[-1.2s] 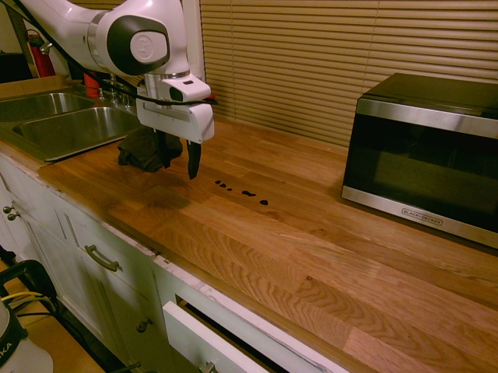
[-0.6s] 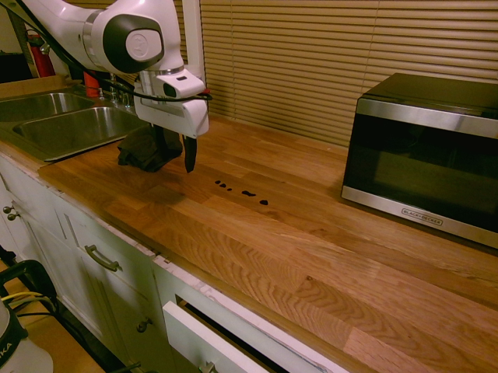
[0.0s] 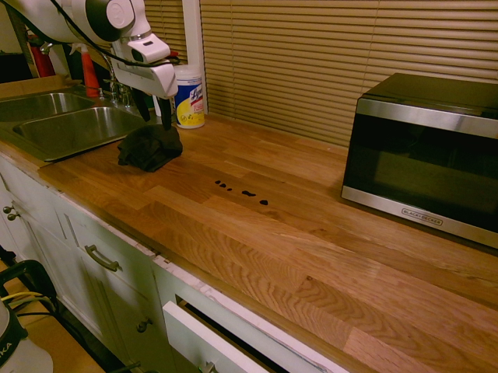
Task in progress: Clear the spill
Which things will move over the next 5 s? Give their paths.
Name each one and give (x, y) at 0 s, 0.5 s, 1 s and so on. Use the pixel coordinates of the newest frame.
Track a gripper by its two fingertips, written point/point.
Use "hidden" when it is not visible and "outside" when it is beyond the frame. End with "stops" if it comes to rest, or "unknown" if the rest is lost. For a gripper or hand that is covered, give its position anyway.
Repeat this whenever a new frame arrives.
dark cloth: (149, 148) (149, 148) (149, 148) (150, 148) (151, 148) (158, 151) (176, 159) (198, 168) (218, 176) (238, 183) (252, 190)
robot gripper: (147, 121)/(167, 131) (143, 121)/(162, 131) (141, 135)/(160, 146) (142, 139)/(158, 149) (144, 142)/(156, 149) (154, 147)/(161, 152) (174, 155)/(181, 160) (196, 164)/(203, 169) (217, 171)/(224, 177) (237, 179)/(244, 185) (251, 187)/(258, 194)

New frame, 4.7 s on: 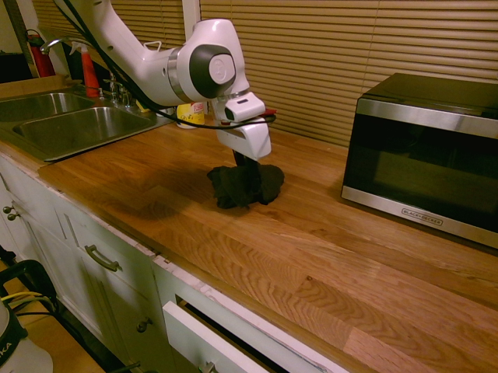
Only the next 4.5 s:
dark cloth: (245, 186) (255, 192) (259, 195) (237, 185) (215, 175) (195, 165) (173, 153) (154, 146) (148, 144) (145, 143)
robot gripper: (244, 182)/(251, 187) (255, 190)/(262, 197) (259, 194)/(266, 201) (236, 183)/(244, 189) (212, 171)/(220, 176) (187, 160)/(195, 165) (160, 148)/(169, 152) (141, 142)/(149, 145) (134, 140)/(143, 143) (126, 134)/(141, 137)

